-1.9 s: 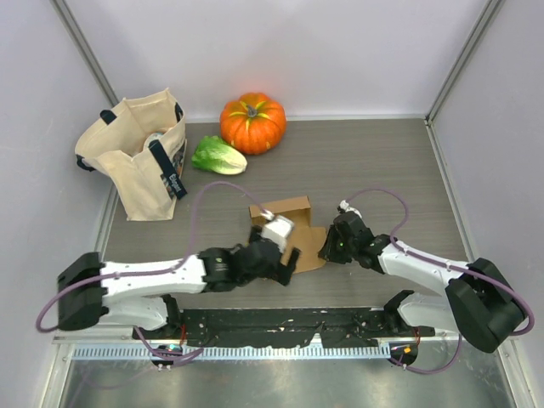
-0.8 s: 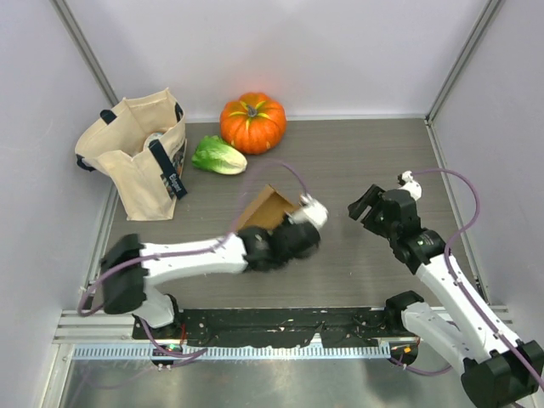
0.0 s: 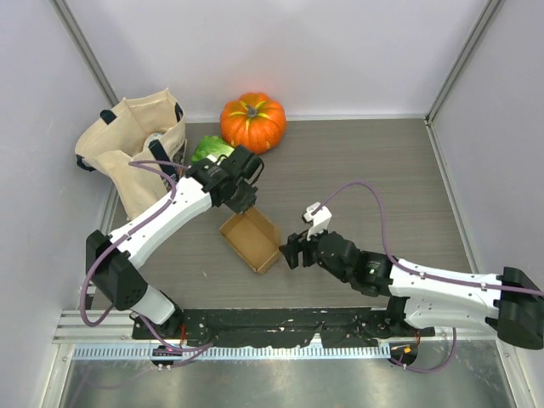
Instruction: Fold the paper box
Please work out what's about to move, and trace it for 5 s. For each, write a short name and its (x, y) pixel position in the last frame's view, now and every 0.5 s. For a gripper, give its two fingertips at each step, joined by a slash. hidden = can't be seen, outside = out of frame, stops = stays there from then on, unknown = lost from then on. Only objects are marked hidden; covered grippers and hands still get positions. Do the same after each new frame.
brown cardboard box: (251, 241) (247, 242) (265, 241) (281, 240) (280, 238) (279, 237) (279, 232) (282, 224) (288, 224) (290, 230) (289, 237)
robot's left gripper: (251, 204)/(251, 204) (246, 207)/(246, 206) (226, 216)/(248, 196) (229, 222)/(253, 223) (226, 228)/(249, 229) (235, 222)/(249, 224) (248, 219)/(249, 219) (250, 205)/(250, 204) (257, 209)/(257, 209) (259, 221)/(259, 221) (260, 228)/(260, 228)
robot's right gripper: (281, 247)/(300, 236) (273, 240)/(286, 235) (302, 230)/(302, 230) (313, 216)/(314, 216) (311, 217)/(314, 216) (309, 220)/(315, 217) (311, 223)/(311, 223) (312, 205)/(312, 205) (317, 210)/(318, 210) (319, 221)/(320, 220) (315, 225)/(326, 225)

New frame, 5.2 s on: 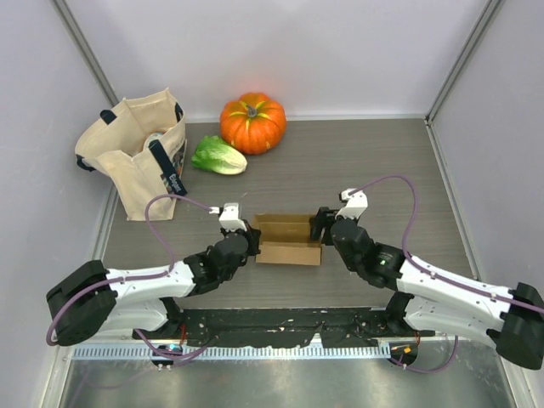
brown cardboard box: (288, 240) (286, 242) (284, 244) (280, 250) (279, 253) (280, 252) (282, 252) (273, 256) (268, 256) (268, 246) (272, 228)
robot's left gripper: (258, 230)/(259, 230) (256, 230)/(256, 230) (255, 230)/(256, 230) (245, 229)/(260, 230) (226, 238)/(244, 237) (246, 283)/(263, 280) (248, 277)/(265, 274) (228, 241)/(253, 237) (226, 225)/(253, 227) (244, 228)/(263, 230) (258, 205)/(267, 205)
robot's right gripper: (311, 219)/(332, 219) (291, 214)/(315, 205) (275, 225)/(283, 213) (279, 227)/(280, 225) (276, 227)/(288, 214) (297, 217)/(314, 212) (313, 229)/(329, 231) (308, 257)/(321, 262) (302, 268)/(312, 275) (304, 263)/(304, 263) (302, 211)/(302, 211)

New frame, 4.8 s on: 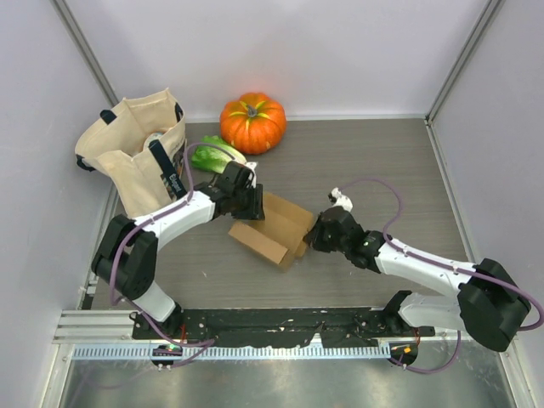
robot's left gripper: (254, 217)/(264, 218) (243, 205)/(259, 205) (209, 198)/(220, 192) (216, 205)/(224, 201) (225, 221)/(234, 219) (233, 218)/(241, 216) (234, 225)/(241, 223) (225, 236)/(237, 233) (203, 198)/(228, 189) (229, 225)/(244, 220) (225, 253)/(241, 246)
robot's right gripper: (305, 239)/(305, 239) (304, 206)/(305, 205) (299, 214)/(311, 208) (339, 189)/(353, 193) (313, 224)/(320, 225) (303, 222)/(309, 222) (301, 223)/(307, 223) (310, 231)/(317, 231) (312, 195)/(331, 203) (297, 212)/(309, 219) (300, 237)/(313, 240)

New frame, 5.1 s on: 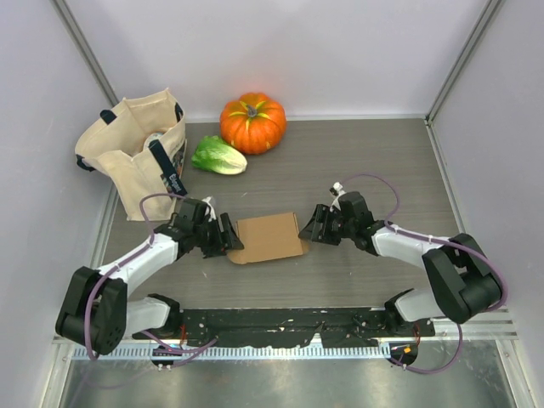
brown cardboard box: (269, 238) (269, 238) (270, 237) (271, 235) (272, 232) (274, 231) (274, 239) (273, 243) (277, 247) (278, 262) (278, 267)
robot's left gripper: (225, 252)/(242, 246) (215, 227)/(237, 218) (222, 238)/(242, 226) (235, 240)/(252, 228) (242, 236)/(256, 224) (253, 235)/(259, 224) (249, 248)/(253, 233) (248, 253)/(251, 235) (237, 259)/(244, 235) (194, 235)/(212, 220) (226, 276)/(241, 258)
robot's right gripper: (300, 236)/(312, 239) (300, 220)/(316, 221) (293, 222)/(300, 223) (297, 222)/(300, 223) (300, 221)/(303, 222) (300, 216)/(318, 218) (254, 265)/(266, 238) (262, 258)/(271, 234) (270, 250)/(275, 238) (268, 245)/(278, 226) (304, 242)/(322, 239)

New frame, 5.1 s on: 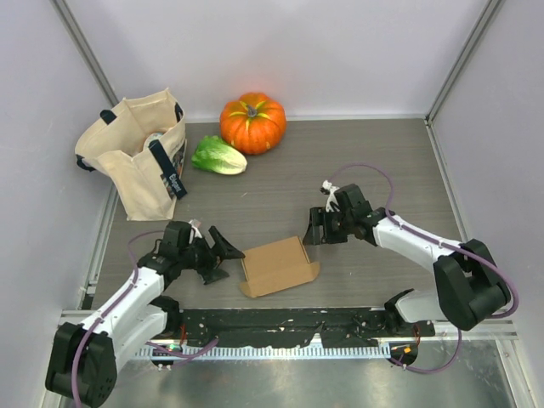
brown cardboard box: (278, 267) (278, 267) (281, 264) (283, 259) (288, 252) (289, 252) (284, 250) (270, 245) (271, 239) (272, 232) (273, 227)
robot's left gripper: (228, 273)/(243, 255) (235, 273)/(248, 254) (243, 273)/(255, 254) (262, 268)/(269, 253) (268, 264)/(270, 248) (267, 267)/(269, 250) (263, 267)/(264, 250) (262, 267)/(263, 247) (265, 262)/(265, 244) (268, 254)/(267, 238) (270, 246)/(268, 231)
robot's right gripper: (303, 243)/(320, 241) (298, 241)/(305, 242) (304, 238)/(308, 240) (304, 237)/(312, 240) (277, 251)/(295, 231) (272, 277)/(282, 249) (272, 267)/(281, 241) (272, 259)/(277, 245) (281, 255)/(301, 230) (297, 224)/(324, 226) (287, 220)/(295, 241)

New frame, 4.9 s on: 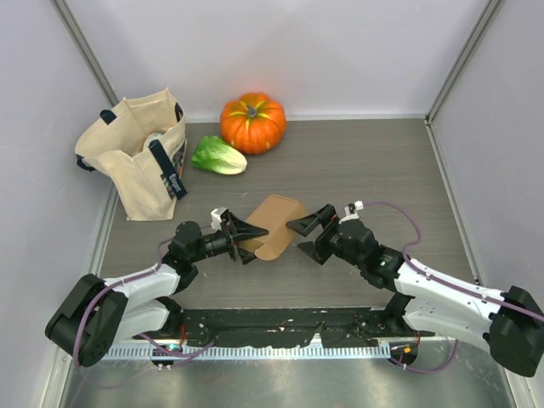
brown cardboard box: (273, 227) (274, 225) (274, 224) (287, 207) (305, 233) (308, 244) (306, 245) (311, 244) (316, 244) (308, 244) (300, 243)
robot's left gripper: (270, 247)/(268, 232) (270, 245)/(267, 230) (269, 246)/(266, 228) (257, 259)/(260, 240) (232, 257)/(249, 246) (234, 260)/(249, 253) (249, 272)/(258, 269) (291, 294)/(293, 293) (306, 278)/(307, 277) (296, 261)/(300, 258) (281, 245)/(287, 242)
robot's right gripper: (288, 224)/(299, 244) (284, 210)/(287, 232) (281, 211)/(282, 224) (292, 197)/(299, 209) (304, 222)/(320, 228) (301, 233)/(318, 237) (297, 207)/(325, 210) (324, 195)/(330, 197) (313, 217)/(317, 219) (328, 223)/(333, 227) (336, 267)/(341, 269)

